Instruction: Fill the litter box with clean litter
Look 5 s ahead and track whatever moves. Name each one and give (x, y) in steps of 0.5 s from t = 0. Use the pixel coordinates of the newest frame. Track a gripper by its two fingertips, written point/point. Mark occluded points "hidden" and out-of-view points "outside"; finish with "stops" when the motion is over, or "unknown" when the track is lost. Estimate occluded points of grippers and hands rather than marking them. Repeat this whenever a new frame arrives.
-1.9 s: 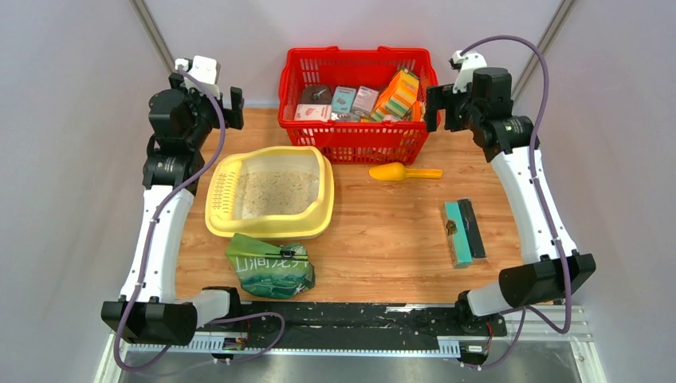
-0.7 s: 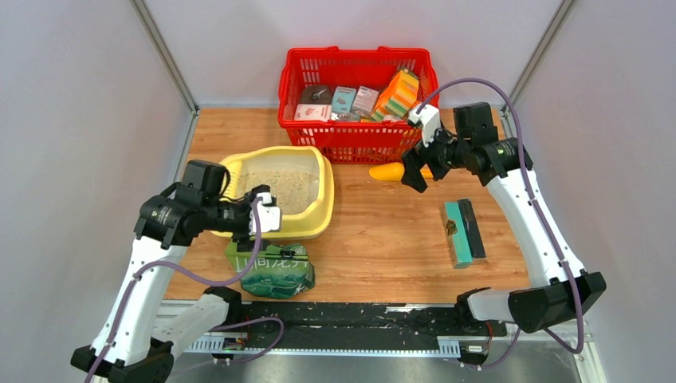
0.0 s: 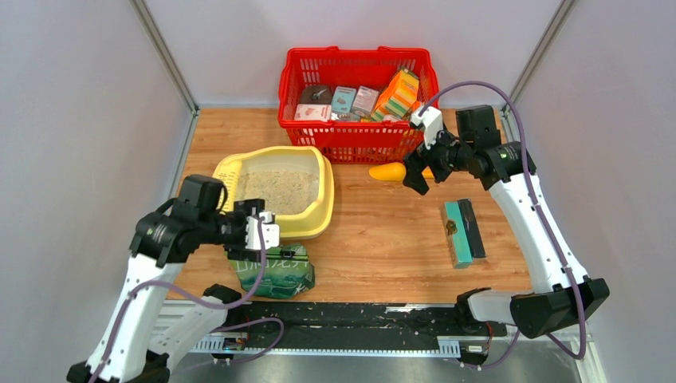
green litter bag: (271, 268) (271, 268) (276, 271) (295, 282) (326, 275) (362, 243) (370, 215) (368, 205) (364, 200) stops
black bag clip: (286, 255) (287, 253) (294, 262) (311, 268) (347, 255) (384, 222) (392, 195) (389, 184) (386, 178) stops
robot's left gripper: (266, 217)/(264, 247) (259, 254)/(259, 260) (267, 262)/(267, 262) (286, 271)/(286, 271) (317, 259)/(317, 259) (360, 225)/(360, 225) (369, 199)/(369, 199) (365, 179)/(365, 181) (364, 160)/(366, 177) (337, 169)/(341, 187) (336, 170)/(340, 187)
robot's right gripper: (404, 182)/(425, 159) (404, 185)/(424, 163) (404, 188)/(425, 166) (408, 189)/(429, 166) (414, 184)/(439, 163) (434, 164)/(465, 149) (431, 166)/(459, 148) (421, 187)/(439, 159) (404, 186)/(408, 159) (389, 193)/(388, 170) (385, 183)/(385, 167)

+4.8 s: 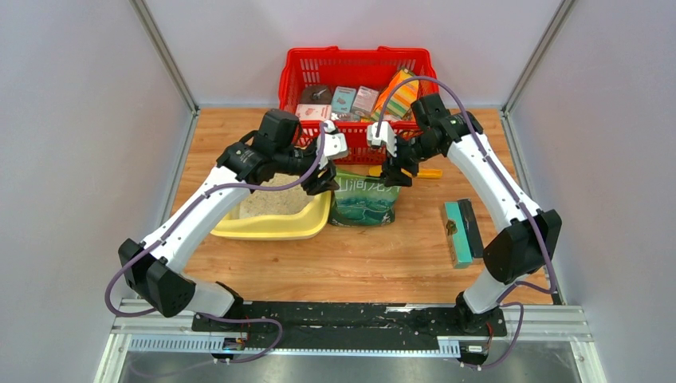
green litter bag: (364, 200) (364, 199) (364, 197) (364, 197) (364, 197) (365, 197) (365, 198) (365, 195) (365, 188) stops
black bag clip: (386, 178) (384, 176) (393, 192) (411, 237) (426, 266) (426, 264) stops
robot's left gripper: (336, 170)/(340, 187) (335, 171)/(339, 189) (334, 173)/(338, 191) (332, 174)/(336, 191) (330, 177)/(334, 194) (326, 173)/(332, 192) (314, 157)/(328, 163) (334, 172)/(346, 170) (351, 156)/(352, 156) (350, 157)/(351, 158) (347, 158)/(349, 173)
robot's right gripper: (386, 185)/(386, 167) (384, 178)/(384, 174) (394, 171)/(394, 170) (410, 243)/(409, 242) (426, 263)/(426, 261) (428, 218)/(429, 204) (407, 193)/(417, 179) (379, 171)/(388, 175) (374, 159)/(377, 166) (366, 169)/(368, 166) (361, 168)/(361, 168)

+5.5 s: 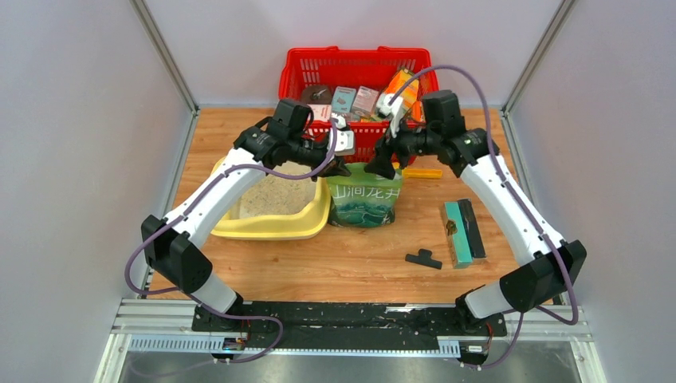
orange plastic scoop: (404, 172) (404, 172) (404, 172) (404, 172) (404, 172) (404, 172) (404, 172) (404, 172) (404, 172) (411, 168) (419, 157)
robot's left gripper: (351, 175)/(351, 175) (351, 176)/(351, 176) (352, 176)/(352, 176) (352, 175)/(352, 175) (352, 176)/(352, 176) (352, 166)/(354, 178) (334, 155)/(339, 171) (329, 158)/(334, 174) (329, 158)/(334, 174) (331, 158)/(335, 173) (340, 157)/(342, 174)
robot's right gripper: (366, 168)/(376, 148) (383, 158)/(404, 145) (387, 182)/(408, 172) (392, 181)/(422, 171) (402, 182)/(433, 174) (411, 156)/(434, 142) (432, 187)/(436, 162) (434, 189)/(433, 168) (435, 183)/(434, 173) (445, 186)/(446, 181) (458, 174)/(461, 168)

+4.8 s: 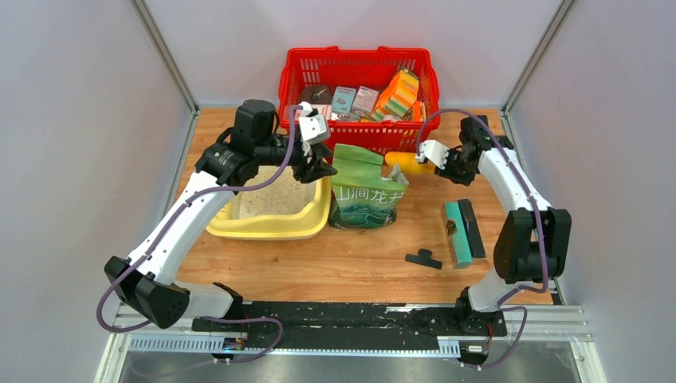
orange plastic scoop: (417, 165) (408, 156) (388, 156) (372, 156) (374, 157) (371, 158) (365, 158) (368, 155) (370, 153) (390, 137) (420, 122)
robot's left gripper: (334, 156)/(337, 171) (346, 150)/(348, 168) (339, 121)/(342, 137) (356, 127)/(355, 136) (351, 135)/(351, 135) (338, 143)/(338, 143) (342, 157)/(342, 157) (354, 152)/(354, 152) (355, 152)/(355, 152) (347, 133)/(356, 153) (349, 126)/(355, 146)
robot's right gripper: (455, 181)/(456, 176) (442, 166)/(445, 161) (405, 182)/(407, 179) (396, 191)/(397, 187) (400, 186)/(410, 170) (405, 136)/(425, 116) (394, 133)/(406, 127) (391, 143)/(399, 140) (392, 144)/(397, 143) (409, 131)/(413, 130) (436, 119)/(441, 118)

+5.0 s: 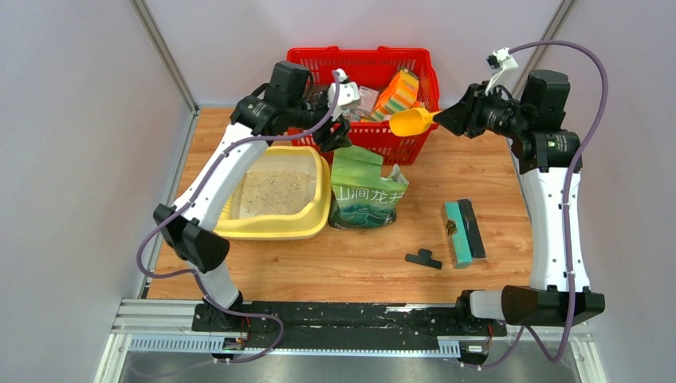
orange plastic scoop: (420, 121) (419, 142) (406, 157) (407, 158) (405, 164) (401, 171) (408, 167) (408, 175) (402, 176) (395, 177) (390, 178)
robot's left gripper: (346, 123)/(352, 144) (357, 158)/(358, 167) (355, 176)/(355, 176) (352, 174)/(352, 174) (353, 172)/(353, 172) (359, 168)/(359, 168) (370, 152)/(370, 152) (371, 159)/(371, 159) (369, 163)/(369, 163) stops
robot's right gripper: (435, 117)/(441, 116) (435, 137)/(440, 135) (421, 147)/(426, 144) (422, 151)/(427, 147) (415, 156)/(420, 151) (404, 162)/(410, 160) (411, 155)/(418, 154) (410, 169)/(417, 168) (404, 181)/(411, 181) (395, 176)/(401, 175) (400, 171)/(404, 173)

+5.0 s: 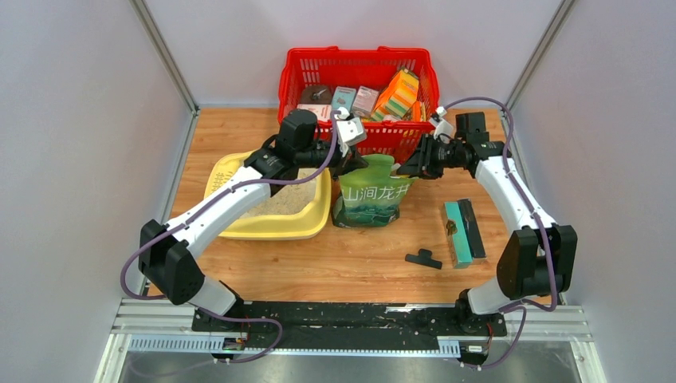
orange plastic scoop: (390, 178) (411, 171) (421, 168) (424, 168) (425, 169) (428, 175) (431, 177) (429, 172) (428, 166) (429, 164) (431, 160)
robot's right gripper: (399, 172)/(403, 174) (426, 159)/(428, 162) (434, 156)/(436, 160) (437, 156)/(438, 161) (439, 158)/(440, 162) (452, 157)/(452, 162) (449, 169)/(448, 174) (453, 161)/(451, 166) (455, 156)/(454, 161) (456, 153)/(455, 157) (459, 150)/(458, 154)

